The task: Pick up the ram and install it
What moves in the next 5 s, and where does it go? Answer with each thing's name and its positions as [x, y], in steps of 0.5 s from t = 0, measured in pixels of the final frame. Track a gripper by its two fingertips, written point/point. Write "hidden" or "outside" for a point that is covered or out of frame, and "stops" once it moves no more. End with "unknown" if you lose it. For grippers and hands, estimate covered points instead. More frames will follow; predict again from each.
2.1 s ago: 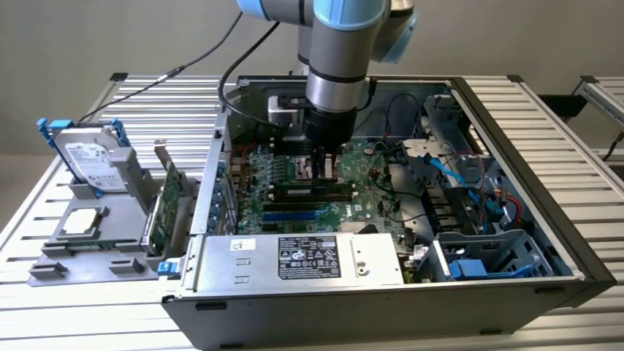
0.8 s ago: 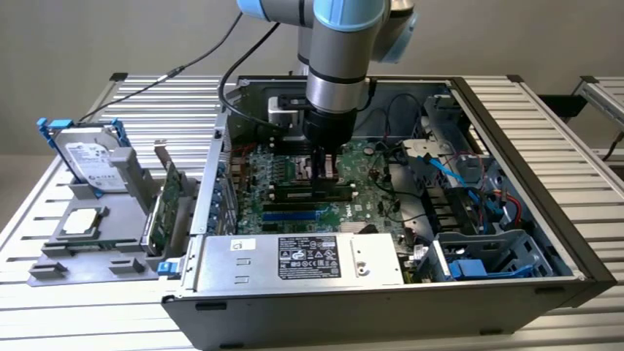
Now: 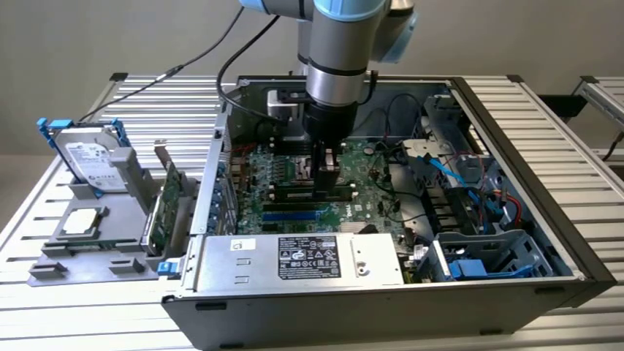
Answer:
gripper: [315, 178]/[318, 197] [315, 172]/[318, 191] [315, 170]/[318, 190] [315, 170]/[318, 190] [316, 170]/[318, 190] [316, 173]/[318, 188] [316, 177]/[317, 185] [316, 181]/[316, 182] [315, 185]/[315, 186] stops

